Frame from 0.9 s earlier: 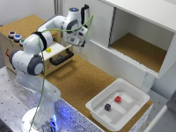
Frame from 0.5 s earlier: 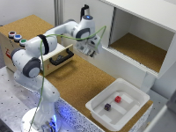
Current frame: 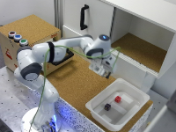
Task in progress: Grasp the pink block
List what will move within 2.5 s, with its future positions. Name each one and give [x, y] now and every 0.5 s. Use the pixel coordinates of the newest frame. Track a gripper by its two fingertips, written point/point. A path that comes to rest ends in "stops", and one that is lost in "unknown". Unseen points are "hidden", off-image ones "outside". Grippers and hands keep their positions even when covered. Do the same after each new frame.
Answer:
pink block: [118, 99] [118, 99] [118, 99] hidden hidden [119, 95]
gripper: [108, 72]/[99, 67] [117, 90]/[108, 85] [120, 95]/[111, 90] [123, 98]/[114, 93] [123, 98]/[115, 93] [120, 98]/[117, 96]

